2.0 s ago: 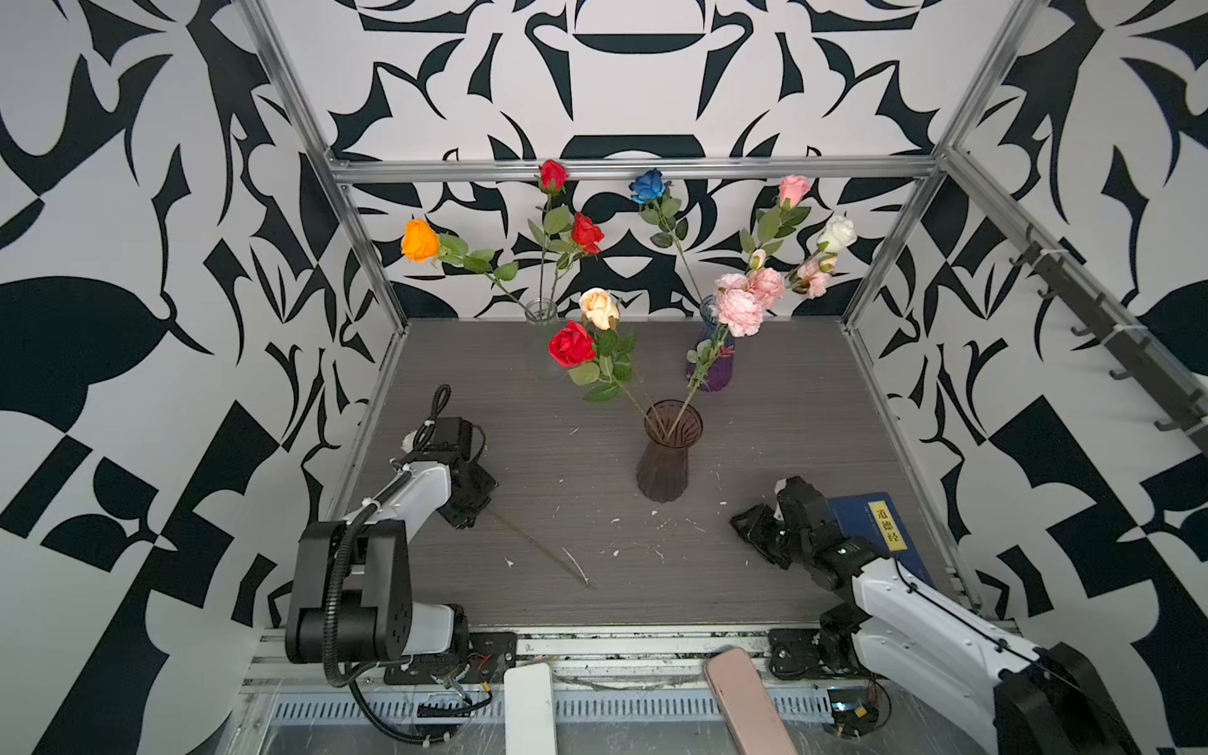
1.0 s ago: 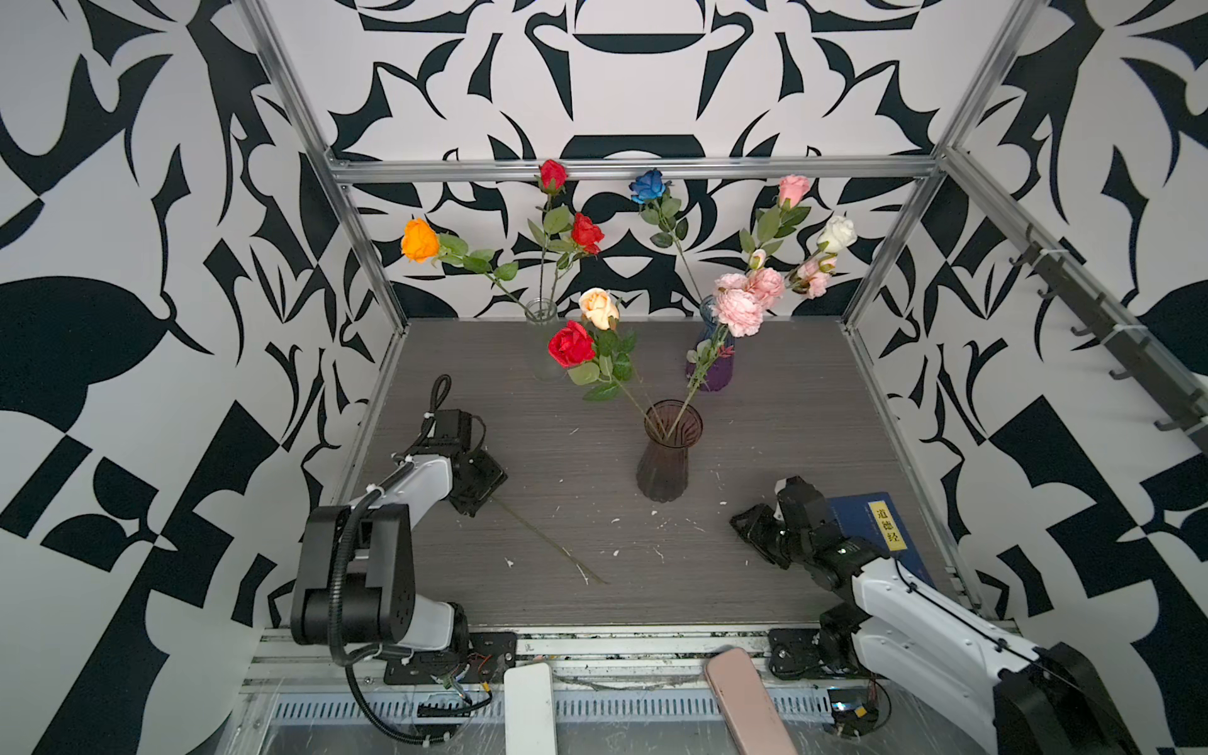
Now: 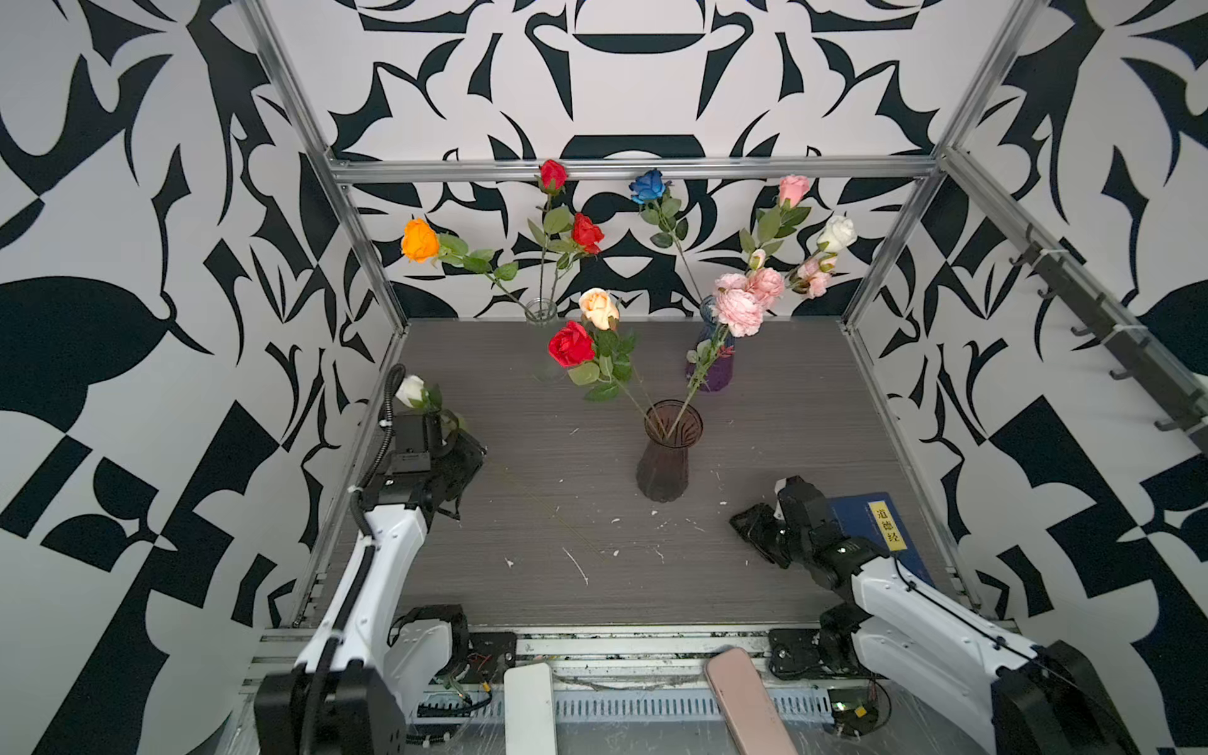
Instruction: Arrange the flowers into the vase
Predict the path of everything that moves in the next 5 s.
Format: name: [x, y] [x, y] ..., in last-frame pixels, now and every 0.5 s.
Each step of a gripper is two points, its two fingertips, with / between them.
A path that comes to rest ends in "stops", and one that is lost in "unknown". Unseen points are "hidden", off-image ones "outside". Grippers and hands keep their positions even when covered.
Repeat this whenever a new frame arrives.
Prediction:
white rose: [472, 449] [458, 383] [498, 329] [592, 293] [667, 264] [671, 264] [678, 300] [649, 338] [685, 335] [668, 332] [678, 330]
robot's left gripper: [478, 452]/[479, 451] [466, 386]/[466, 385] [522, 327]/[522, 327] [675, 350]/[677, 351] [676, 314]/[677, 315] [677, 299]/[679, 300] [680, 332]/[682, 333] [615, 342]/[668, 354] [576, 439]/[617, 461] [577, 511]/[613, 519] [577, 505]/[614, 512]
robot's right gripper: [732, 521]/[744, 531] [731, 519]/[743, 529] [731, 519]/[743, 529] [732, 520]/[744, 530] [732, 520]/[744, 531] [733, 521]/[744, 532] [733, 521]/[745, 532] [733, 521]/[745, 532] [729, 517]/[741, 528] [722, 506]/[737, 523] [674, 464]/[693, 454]

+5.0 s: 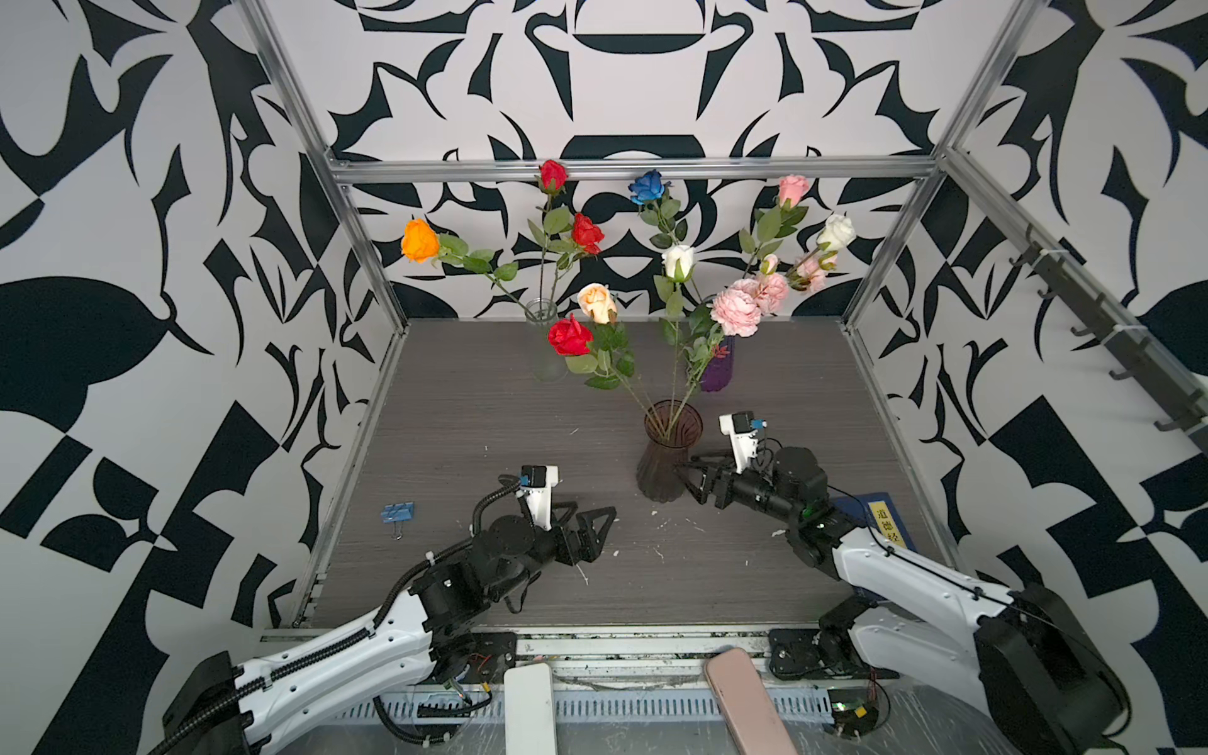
white rose: [678, 330] [669, 328] [649, 325] [638, 318] [640, 312] [641, 306] [638, 303] [652, 306] [665, 309] [671, 309] [658, 306]
brown glass vase: [668, 449] [666, 449] [657, 445] [648, 436] [643, 429] [637, 422] [632, 418] [636, 419] [640, 420] [638, 419] [627, 416]
red rose: [600, 372] [598, 374] [585, 379] [578, 368] [571, 358] [563, 348] [556, 339] [566, 338] [576, 336] [575, 334] [565, 332]
peach rose: [617, 355] [614, 356] [601, 360] [593, 349] [586, 340] [580, 330] [573, 323] [584, 322] [595, 321] [594, 319] [582, 315]
pink peony stem: [723, 342] [718, 340] [695, 333] [687, 326] [685, 321] [683, 316] [678, 314] [688, 319] [697, 323] [703, 326] [690, 321]
robot's right gripper: [674, 464]/[693, 454] [666, 455]/[689, 436] [652, 456]/[674, 435] [640, 443]/[667, 420] [631, 434]/[658, 411] [625, 414]/[654, 399] [608, 408]/[640, 394] [609, 404]/[643, 394] [622, 406]/[656, 401] [620, 407]/[654, 402] [607, 402]/[640, 396]

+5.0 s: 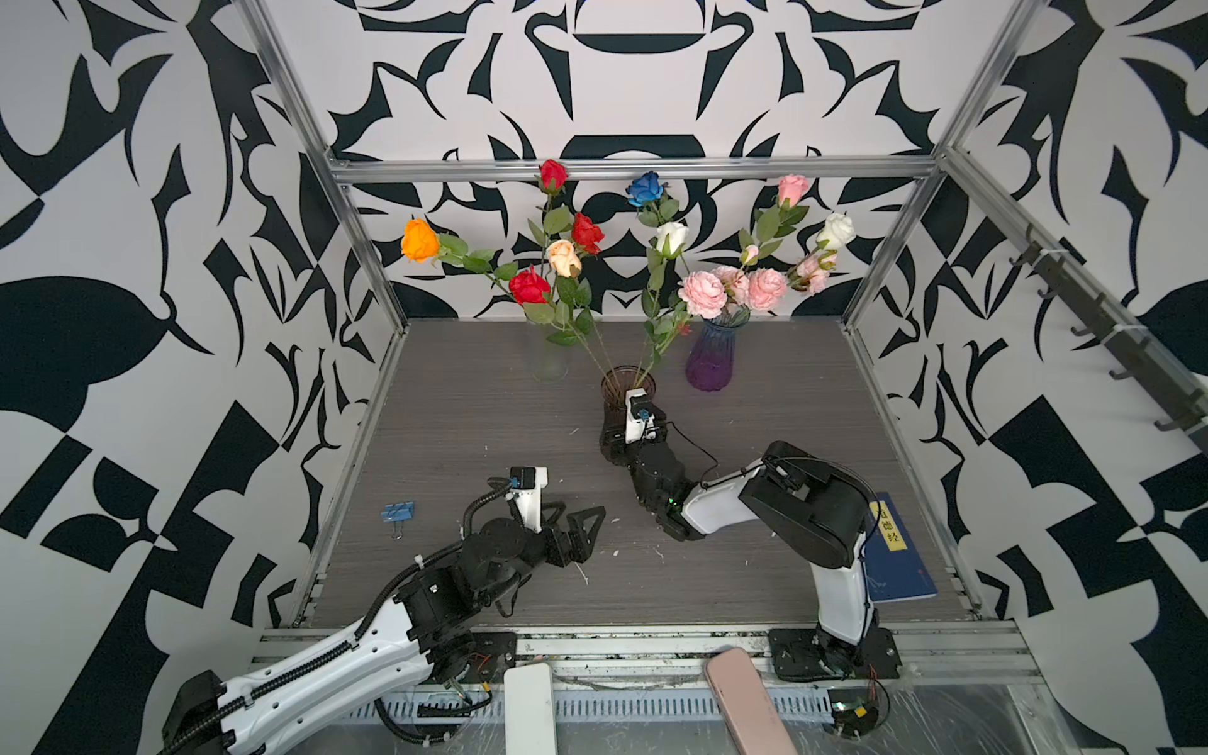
robot's left gripper: [565, 505]/[604, 511] [565, 505]/[604, 511] [565, 505]/[604, 511] [565, 504]/[604, 511] [565, 504]/[604, 511] [564, 503]/[602, 509] [557, 501]/[596, 504] [457, 450]/[513, 443] [452, 456]/[503, 449] [451, 444]/[502, 437] [436, 417]/[485, 410]
robot's right gripper: [606, 402]/[640, 395] [597, 397]/[630, 390] [592, 395]/[626, 388] [588, 394]/[630, 385] [588, 397]/[634, 386] [593, 399]/[642, 387] [625, 437]/[675, 422] [791, 429]/[847, 436] [757, 451]/[805, 448] [760, 432]/[808, 431] [774, 428]/[823, 433]

